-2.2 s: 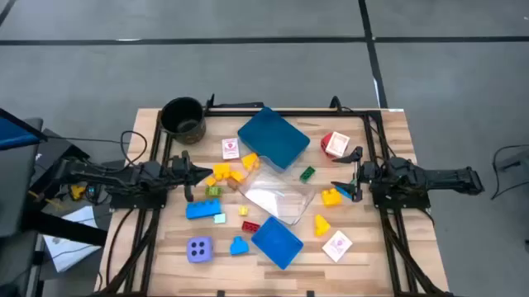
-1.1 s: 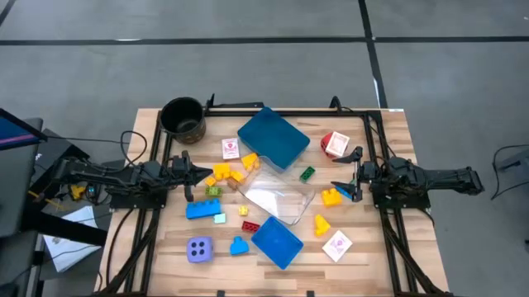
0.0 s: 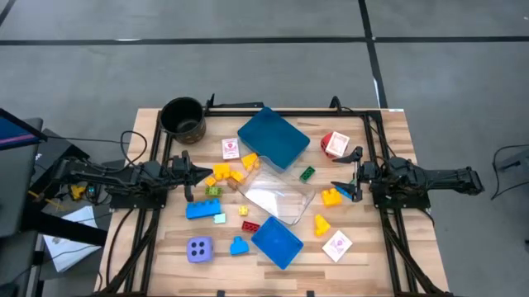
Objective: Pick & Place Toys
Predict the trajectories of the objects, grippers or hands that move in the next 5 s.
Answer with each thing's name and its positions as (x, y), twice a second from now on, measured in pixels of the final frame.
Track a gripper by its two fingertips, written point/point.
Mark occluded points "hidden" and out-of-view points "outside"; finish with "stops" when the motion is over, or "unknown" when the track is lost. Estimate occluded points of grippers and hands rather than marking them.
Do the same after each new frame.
robot's left gripper: (213, 171)/(213, 171) (213, 171)/(213, 171) (211, 165)/(211, 165) (209, 160)/(209, 160) (198, 142)/(198, 142) (207, 147)/(207, 147) (212, 151)/(212, 151) (201, 144)/(201, 144) (199, 159)/(199, 159) stops
robot's right gripper: (330, 182)/(331, 161) (330, 182)/(332, 161) (343, 179)/(336, 162) (343, 179)/(337, 160) (346, 155)/(353, 136) (354, 132)/(364, 124) (348, 136)/(355, 131) (349, 135)/(356, 130) (347, 138)/(354, 132) (346, 140)/(352, 133) (347, 145)/(349, 135)

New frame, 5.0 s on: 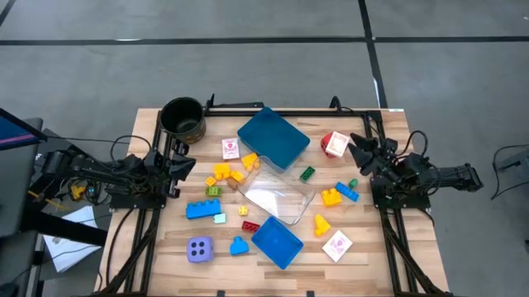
robot's left gripper: (197, 160)/(196, 161) (198, 160)/(197, 162) (196, 165)/(195, 167) (192, 163)/(188, 177) (196, 151)/(195, 176) stops
robot's right gripper: (347, 145)/(349, 135) (347, 144)/(349, 135) (346, 145)/(347, 137) (331, 155)/(336, 142) (323, 159)/(332, 144) (325, 164)/(331, 150) (328, 158)/(334, 146) (331, 152)/(337, 141) (332, 151)/(336, 142) (333, 148)/(334, 146) (326, 145)/(328, 143)

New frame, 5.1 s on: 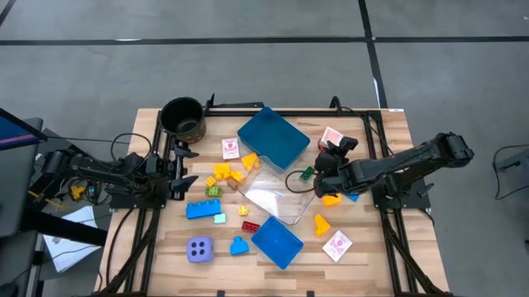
red-patterned playing card box: (331, 139) (316, 190) (303, 232) (294, 247) (290, 254) (289, 255) (289, 255) (288, 251) (284, 246) (279, 243) (279, 243)
robot's left gripper: (199, 155)/(198, 175) (198, 153)/(196, 174) (192, 148)/(192, 169) (194, 148)/(193, 169) (196, 149)/(195, 170) (197, 150)/(196, 170) (197, 150)/(196, 170) (197, 150)/(196, 170) (197, 150)/(196, 170) (197, 150)/(196, 170) (189, 146)/(189, 167)
robot's right gripper: (326, 145)/(327, 143) (312, 193)/(313, 190) (311, 242)/(309, 238) (301, 252)/(298, 249) (296, 262)/(294, 259) (293, 258)/(291, 256) (295, 261)/(292, 258) (294, 260)/(290, 255) (292, 255)/(288, 251) (301, 249)/(299, 242) (318, 238)/(326, 227)

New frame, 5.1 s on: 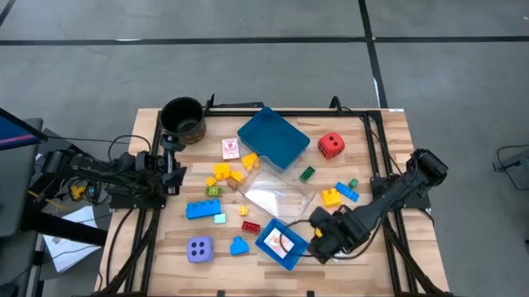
robot's left gripper: (185, 145)/(185, 166) (166, 138)/(166, 160) (168, 138)/(168, 160) stops
robot's right gripper: (319, 241)/(331, 227) (325, 250)/(344, 240) (325, 253)/(346, 244) (335, 262)/(343, 240) (345, 258)/(338, 236) (345, 256)/(333, 236) (347, 251)/(334, 233) (344, 249)/(333, 230) (343, 249)/(335, 233) (346, 252)/(341, 235) (341, 264)/(338, 245)

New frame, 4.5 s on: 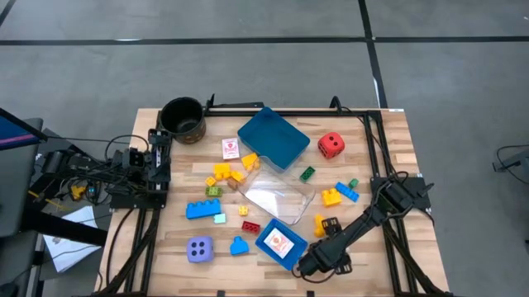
robot's right gripper: (346, 252)/(341, 235) (341, 264)/(338, 245) (311, 265)/(315, 246) (288, 263)/(296, 247) (288, 260)/(297, 243) (288, 259)/(298, 243) (286, 261)/(295, 243) (285, 255)/(296, 235) (306, 236)/(322, 217) (310, 236)/(328, 220) (316, 233)/(334, 219)

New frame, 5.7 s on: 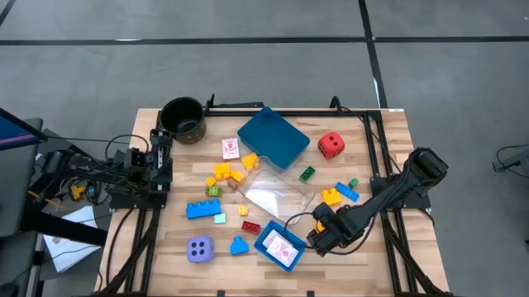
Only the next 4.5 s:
yellow toy block: (322, 225) (322, 225) (322, 225) (322, 226) (321, 223) (320, 218) (313, 209) (297, 193) (287, 185) (288, 189)
robot's right gripper: (316, 233)/(333, 220) (314, 233)/(330, 219) (317, 231)/(329, 220) (318, 230)/(326, 223) (318, 232)/(321, 230) (317, 229)/(318, 229) (314, 209)/(314, 208) (293, 187)/(294, 186) (281, 195)/(281, 194) (289, 199)/(289, 199)

